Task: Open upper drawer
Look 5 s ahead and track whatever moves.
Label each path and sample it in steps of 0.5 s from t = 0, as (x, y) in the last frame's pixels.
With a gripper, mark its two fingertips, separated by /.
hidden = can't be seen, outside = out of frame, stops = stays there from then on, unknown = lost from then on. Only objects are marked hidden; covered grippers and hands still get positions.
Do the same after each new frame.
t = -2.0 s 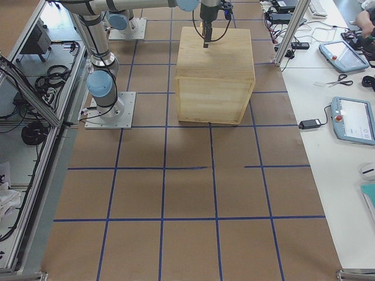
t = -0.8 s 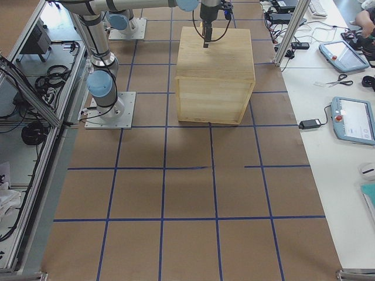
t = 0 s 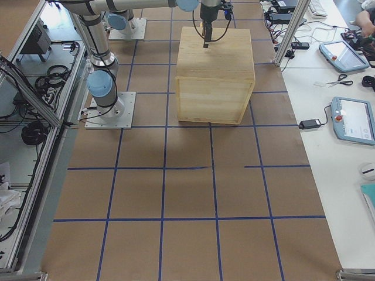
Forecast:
robot's left gripper: (210, 2)/(214, 5) (213, 22)/(218, 24) (211, 30)/(216, 32) (210, 33)/(215, 36) (211, 35)/(214, 37) (212, 35)/(214, 38) (211, 36)/(213, 39) (212, 38)/(214, 41) (212, 38)/(214, 41) (213, 37)/(214, 40) (213, 34)/(213, 38)

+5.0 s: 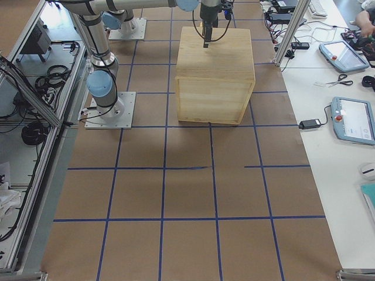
wooden upper drawer: hidden (215, 50) (215, 47) (216, 43) (216, 40) (216, 37) (216, 34) stops
robot's left gripper: (213, 34)/(213, 38) (214, 32)/(214, 36) (213, 30)/(214, 34) (214, 26)/(214, 30) (212, 22)/(213, 26) (212, 21)/(212, 25) (212, 18)/(212, 23) (211, 15)/(212, 19) outside/(208, 3) outside outside

